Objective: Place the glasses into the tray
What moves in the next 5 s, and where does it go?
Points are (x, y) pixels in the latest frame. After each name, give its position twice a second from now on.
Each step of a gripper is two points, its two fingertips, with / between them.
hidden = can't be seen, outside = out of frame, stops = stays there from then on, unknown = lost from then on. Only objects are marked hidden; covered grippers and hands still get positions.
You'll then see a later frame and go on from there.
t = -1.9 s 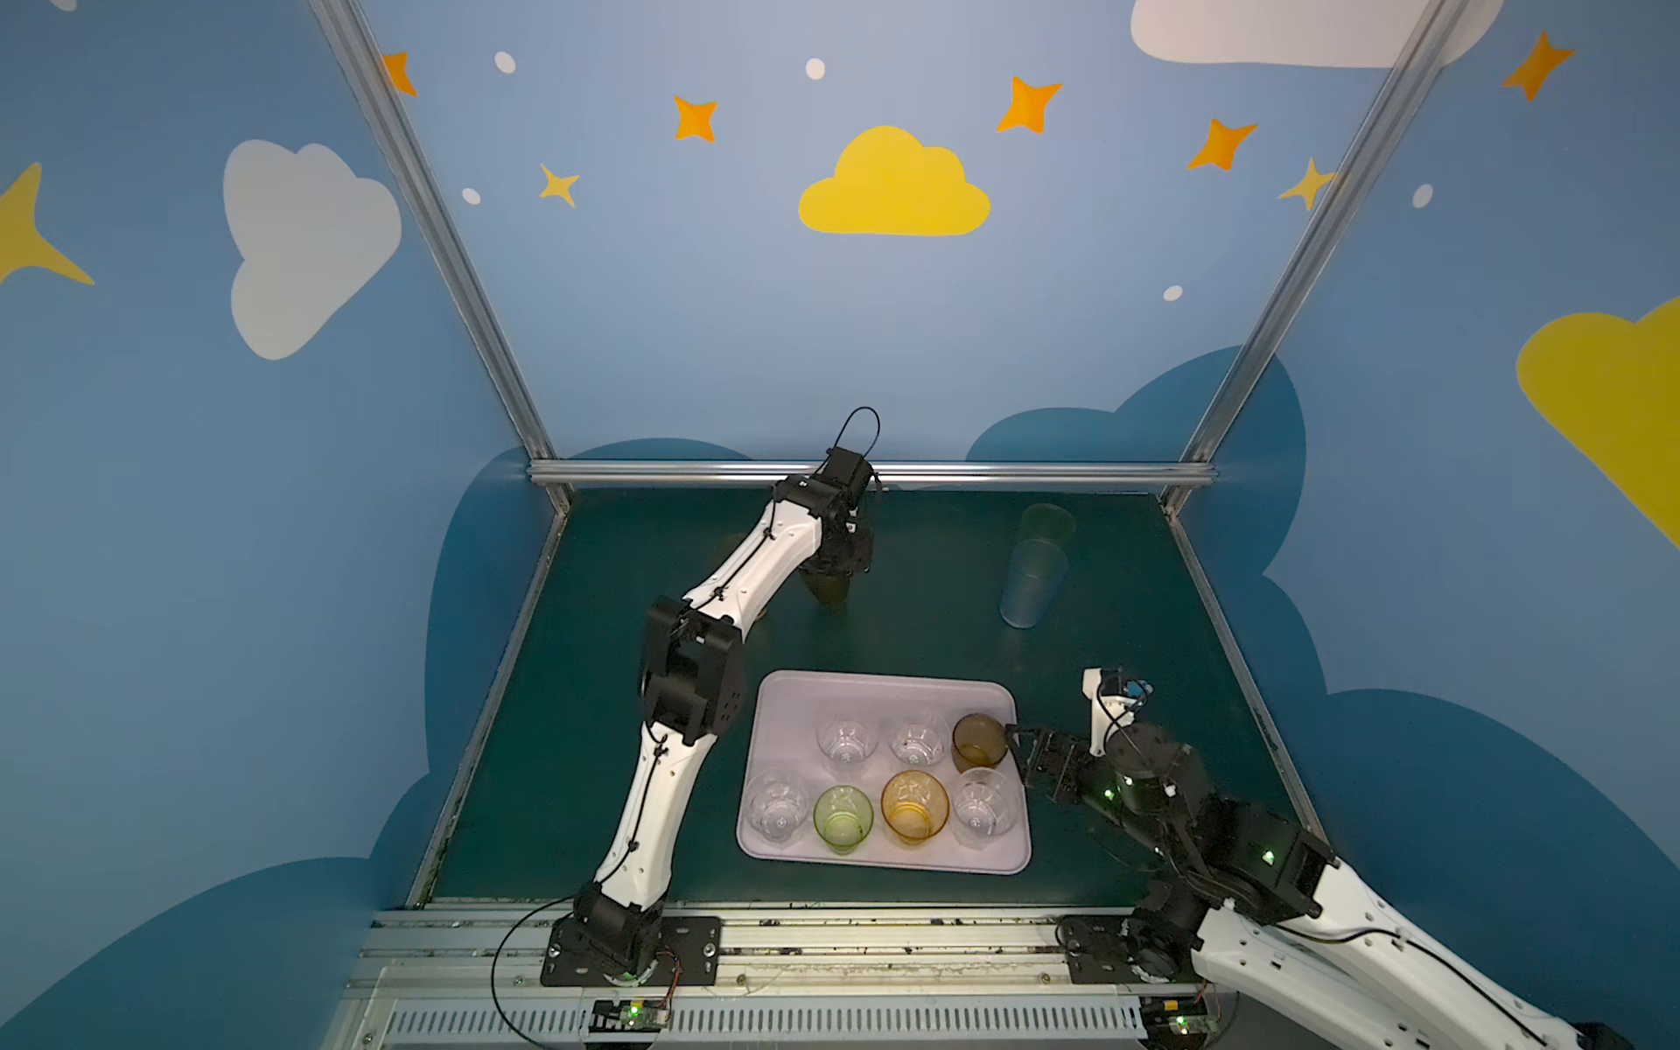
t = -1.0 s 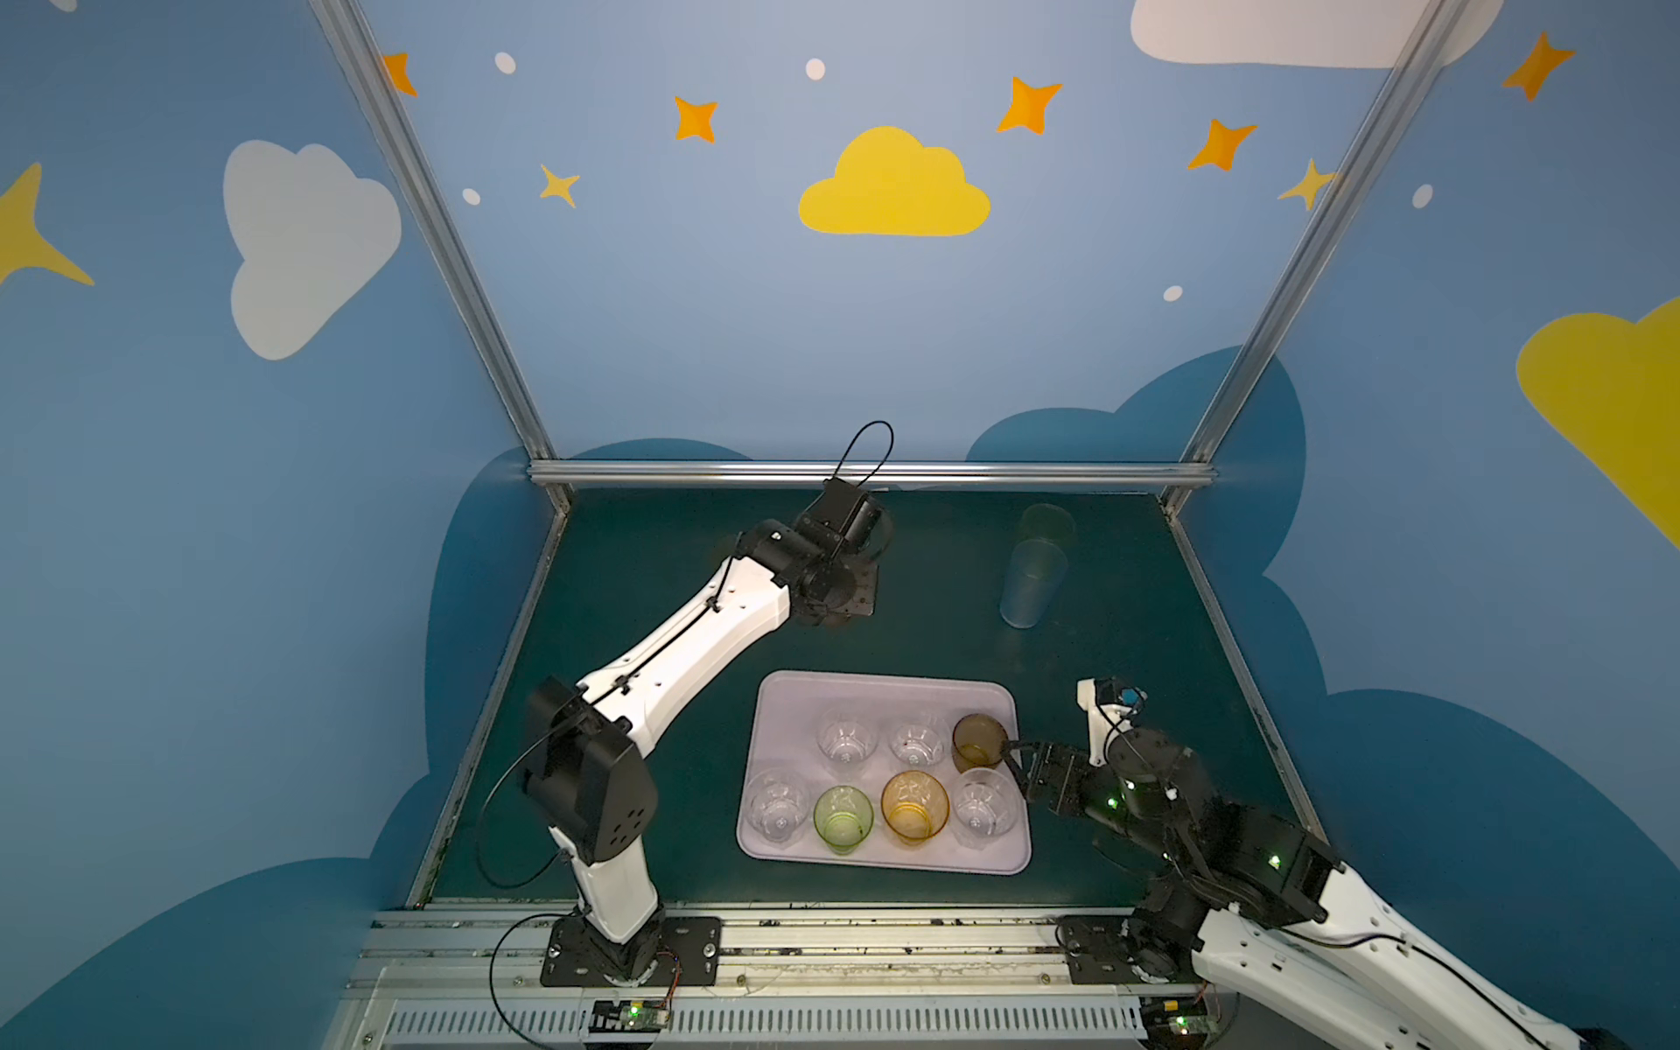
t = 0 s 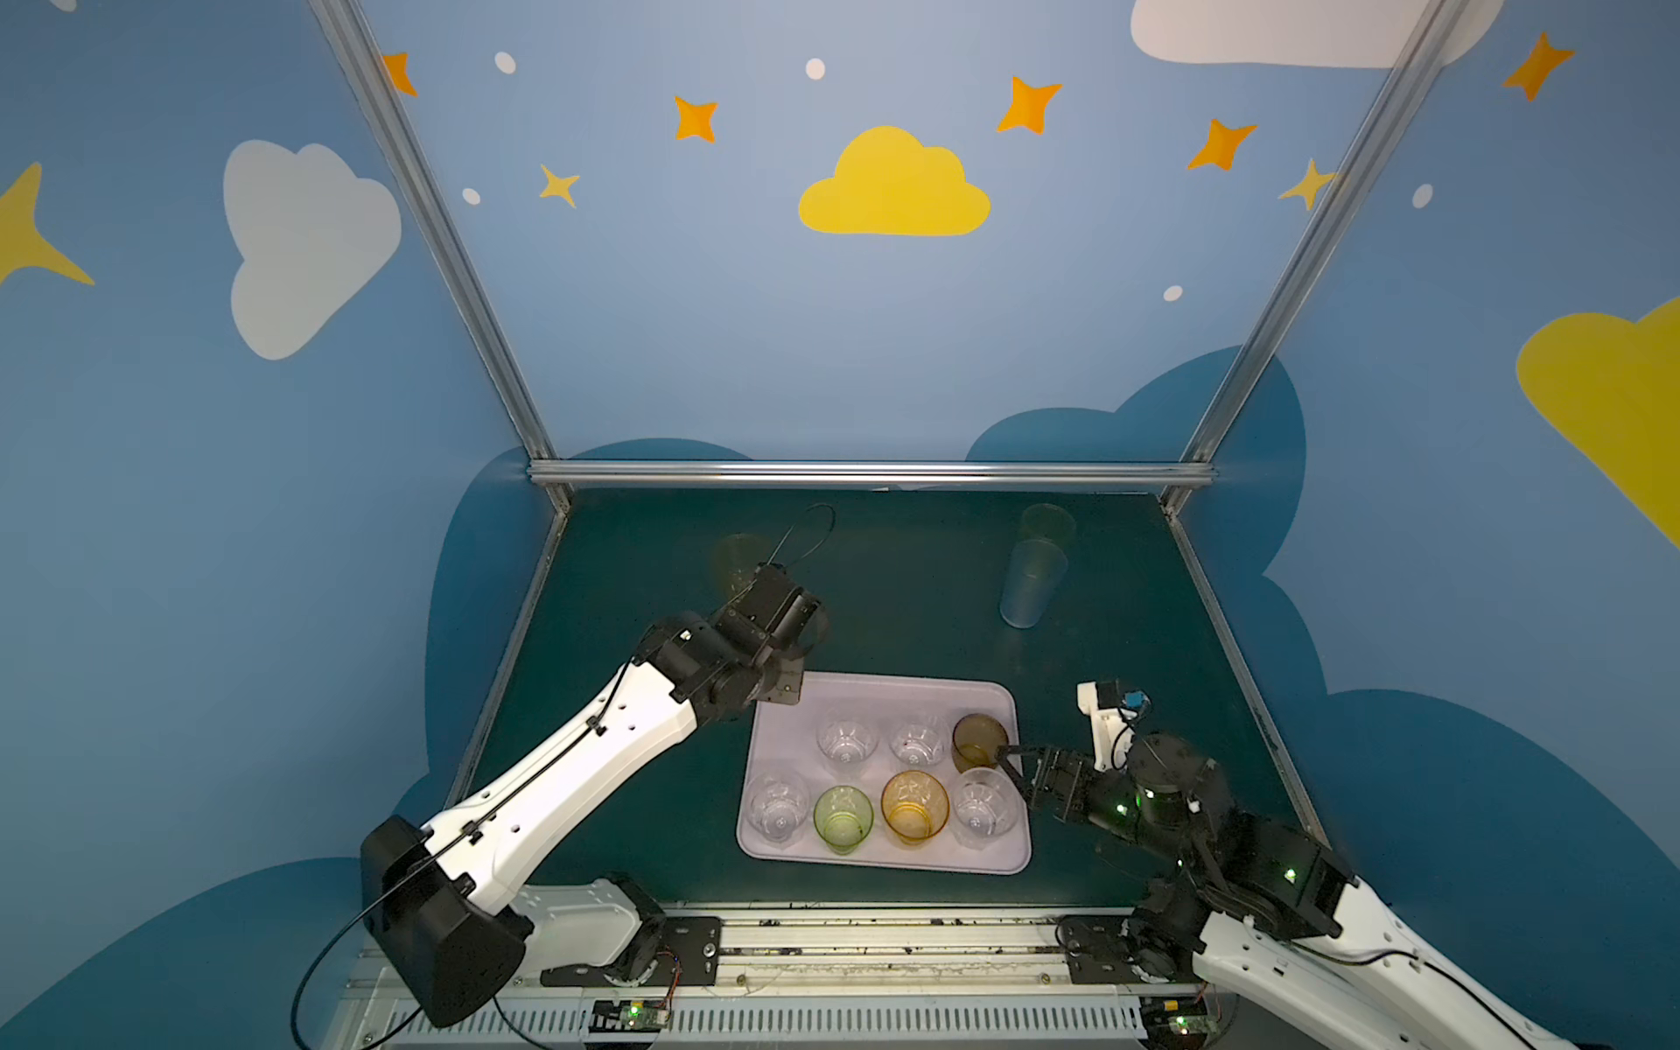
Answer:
left gripper: (782, 696)/(798, 696) (780, 717)/(795, 717) (795, 722)/(811, 722) (800, 732)/(816, 732) (803, 736)/(819, 736) (803, 737)/(819, 737) (803, 724)/(822, 724) (812, 683)/(835, 683) (803, 631)/(826, 631) (788, 579)/(812, 579) (763, 564)/(787, 562)
right gripper: (1021, 795)/(1000, 751) (1018, 793)/(998, 751) (1018, 795)/(998, 753) (1017, 795)/(998, 752) (1016, 795)/(998, 751) (1016, 795)/(998, 751) (1016, 791)/(998, 748) (1018, 783)/(998, 737) (1016, 771)/(995, 724) (1012, 760)/(991, 710) (1001, 743)/(979, 694)

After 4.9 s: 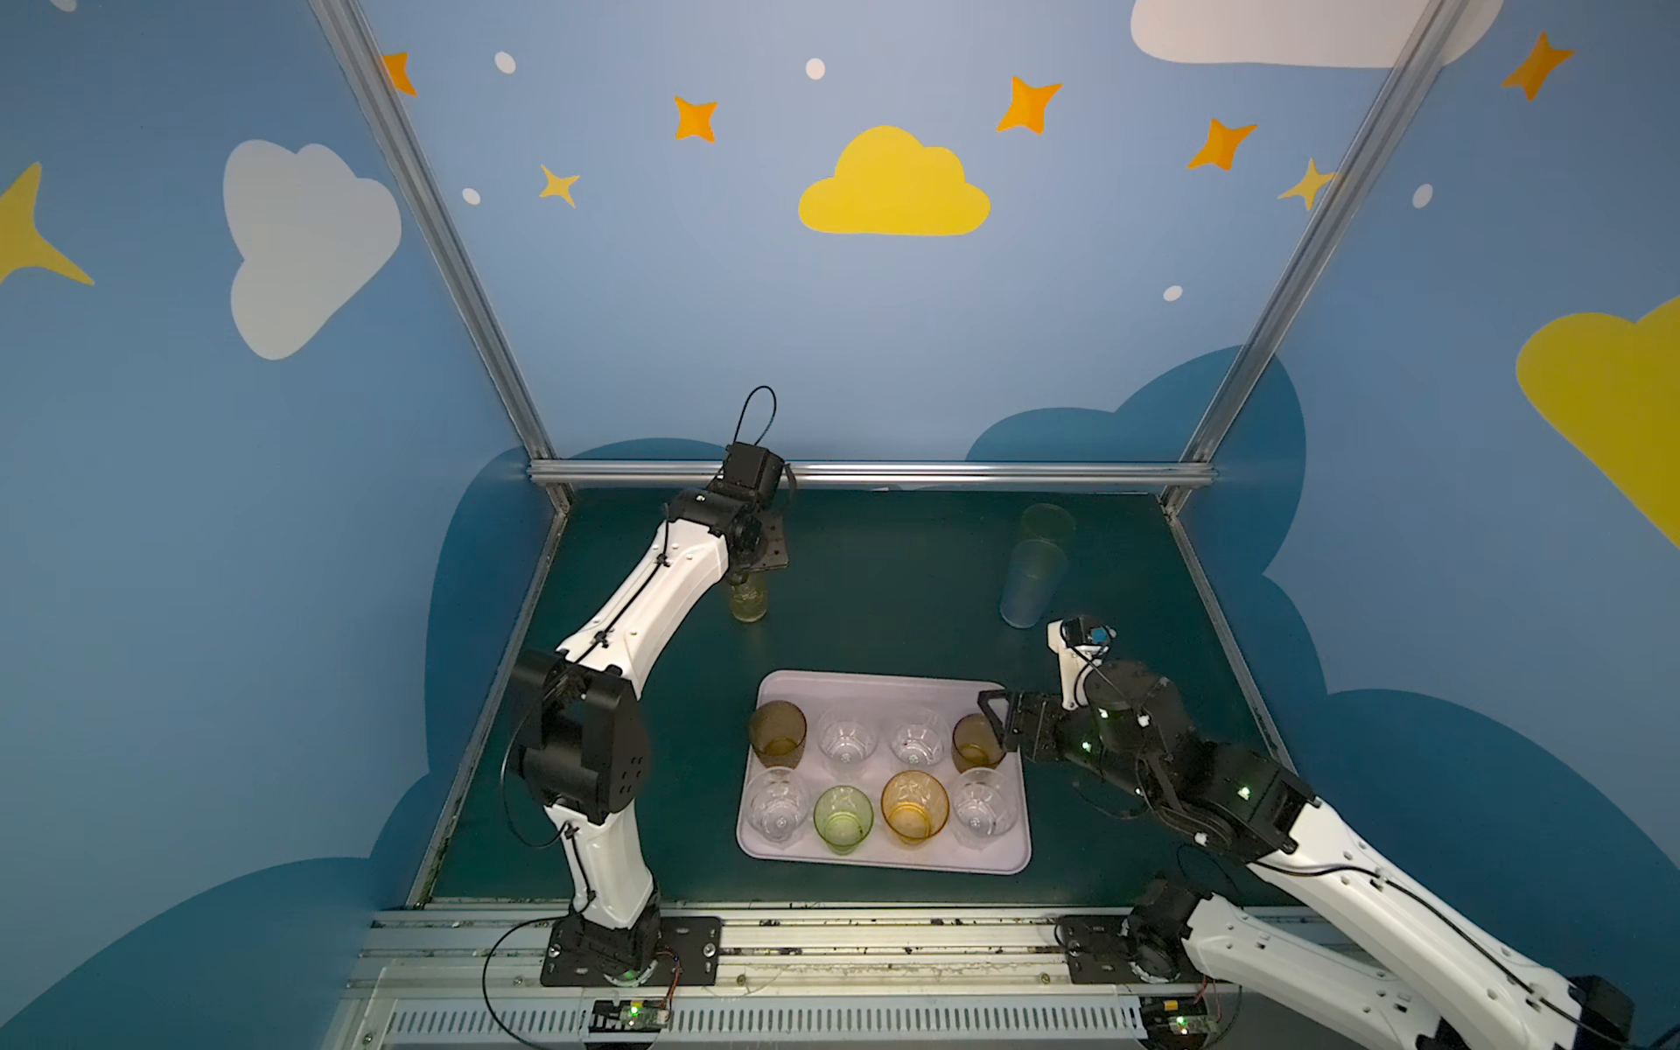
tall amber glass: (743, 577) (743, 577) (743, 577) (749, 585) (768, 596) (791, 613) (800, 642) (801, 662) (809, 670) stops
left gripper: (761, 564)/(785, 562) (769, 564)/(795, 562) (766, 567)/(785, 564) (766, 571)/(783, 568) (782, 585)/(798, 579) (804, 609)/(820, 601) (813, 639)/(829, 631) (815, 660)/(831, 653) (824, 670)/(840, 664) (827, 672)/(844, 666) (836, 666)/(862, 661)

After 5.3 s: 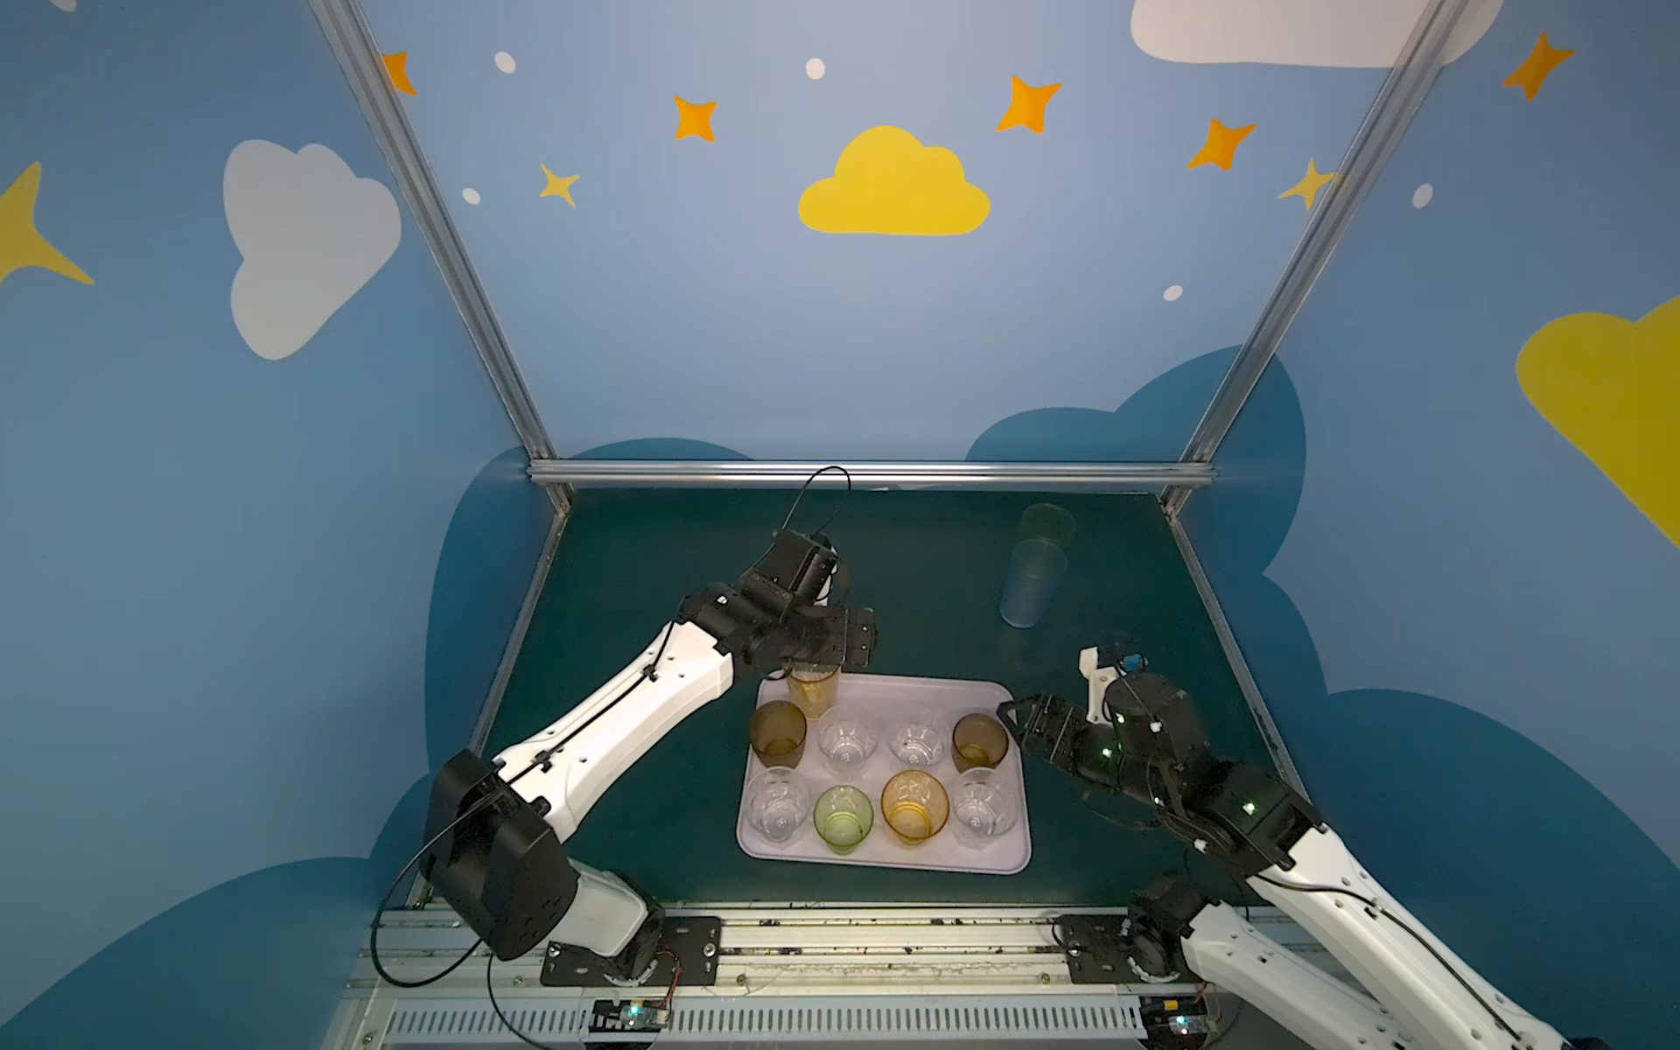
tall blue glass: (1032, 583) (1032, 583) (1032, 583) (1032, 583) (1032, 583) (1032, 583) (1029, 583) (1012, 586) (985, 595) (964, 603) (933, 636)
left gripper: (848, 661)/(874, 654) (856, 677)/(864, 640) (844, 693)/(855, 657) (834, 707)/(847, 669) (831, 708)/(844, 669) (831, 705)/(844, 668) (832, 703)/(845, 667) (825, 708)/(838, 669) (810, 717)/(824, 672) stops
right gripper: (1018, 743)/(1000, 706) (1026, 717)/(1008, 677) (1019, 633)/(1020, 623) (1010, 567)/(1026, 579) (999, 563)/(1017, 571) (998, 556)/(1015, 563) (994, 559)/(1010, 564) (977, 566)/(993, 571) (949, 578)/(965, 583) (931, 595)/(947, 600) (900, 634)/(916, 638)

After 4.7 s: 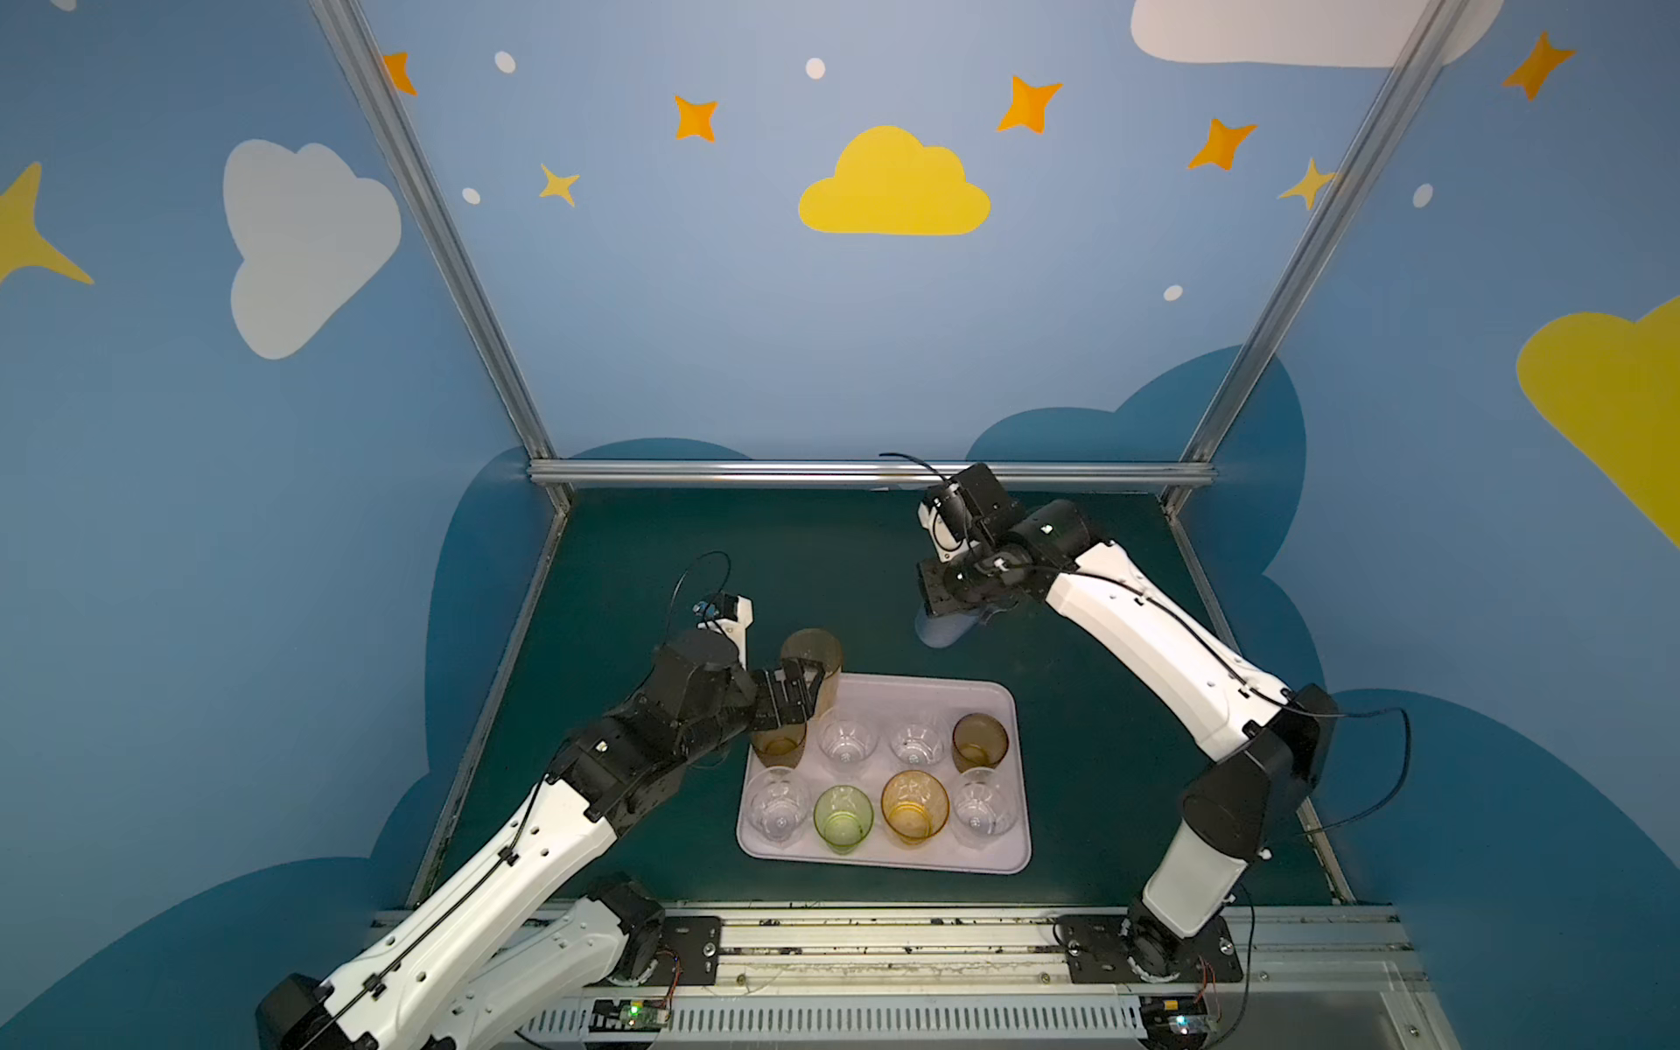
tall blue glass: (955, 606) (919, 656) (906, 669) stops
left gripper: (806, 717)/(822, 672) (809, 724)/(824, 680) (798, 735)/(816, 688) (792, 738)/(811, 690) (791, 737)/(809, 690) (801, 728)/(818, 683) (837, 697)/(852, 660) (859, 680)/(878, 643) stops
right gripper: (924, 601)/(940, 606) (885, 656)/(900, 659) (869, 669)/(885, 669) (858, 680)/(877, 683) (858, 679)/(879, 681) (885, 657)/(905, 651) (976, 612)/(980, 573) (1043, 539)/(1053, 511) (1065, 531)/(1075, 509) (1059, 537)/(1069, 520) (1054, 542)/(1064, 527)

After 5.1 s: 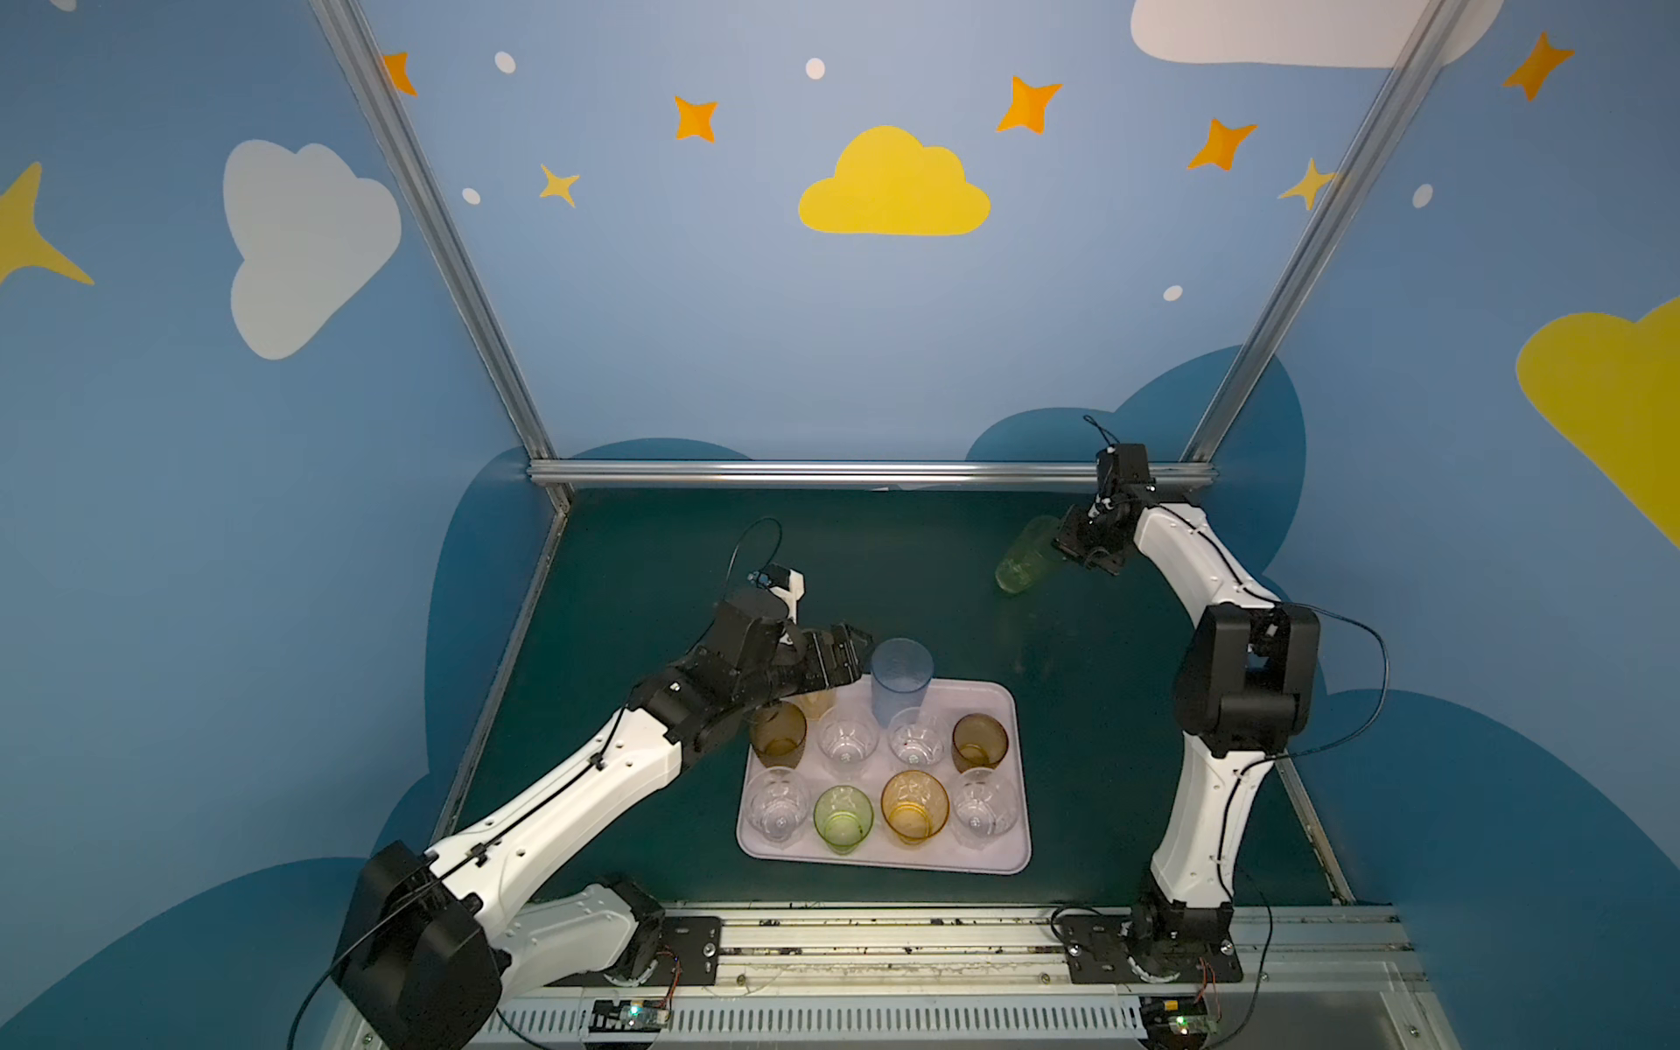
tall green glass: (1029, 554) (1026, 567) (1021, 609) (998, 654) (989, 666) (986, 675) stops
left gripper: (856, 675)/(872, 638) (824, 690)/(832, 648) (801, 709)/(811, 662) (797, 720)/(814, 670) (795, 724)/(813, 675) (792, 724)/(811, 675) (790, 724)/(808, 675) (787, 721)/(800, 671) (756, 704)/(762, 659) (676, 691)/(693, 665) (655, 711)/(669, 683)
right gripper: (1053, 543)/(1063, 528) (1063, 567)/(1071, 549) (1068, 622)/(1074, 601) (1041, 660)/(1046, 640) (1024, 668)/(1026, 650) (1012, 674)/(1014, 656) (1003, 671)/(1006, 652) (997, 667)/(1002, 637) (1021, 657)/(1025, 613) (1086, 663)/(1098, 625) (1104, 676)/(1122, 647)

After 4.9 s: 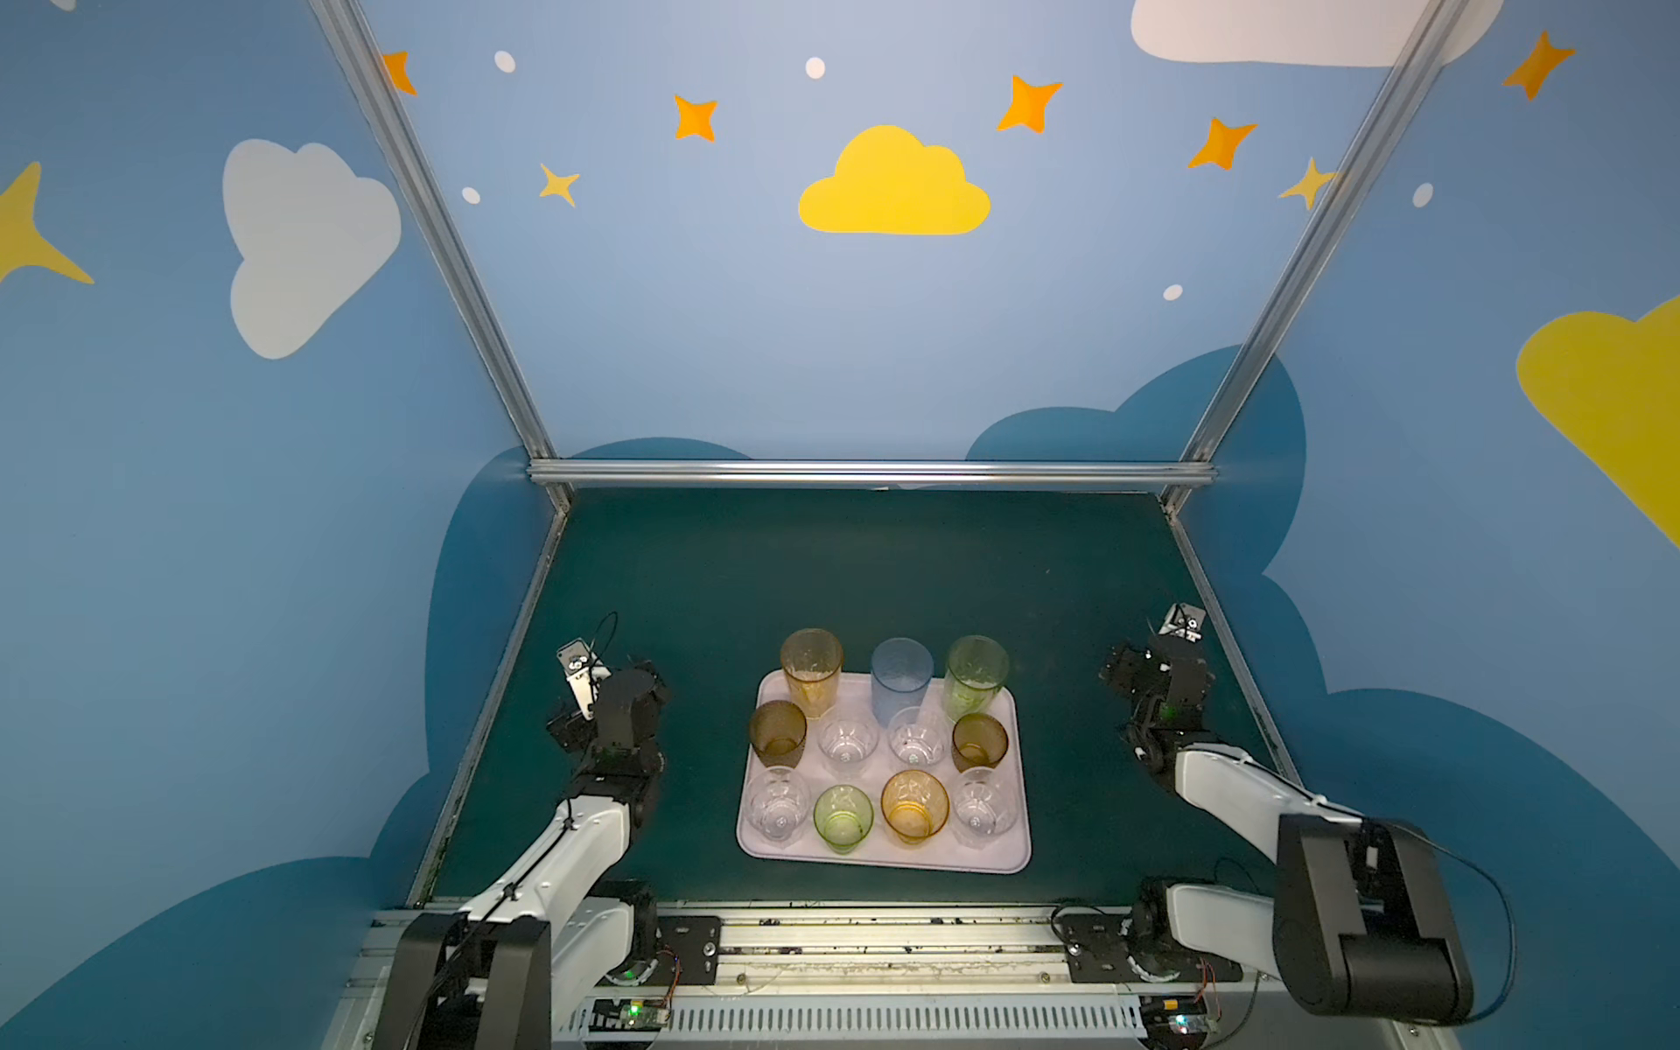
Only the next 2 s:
left gripper: (648, 714)/(664, 688) (683, 699)/(690, 664) (692, 682)/(696, 645) stops
right gripper: (1102, 677)/(1121, 648) (1109, 671)/(1127, 642) (1086, 673)/(1097, 640) (1071, 676)/(1078, 642) (1068, 677)/(1074, 643)

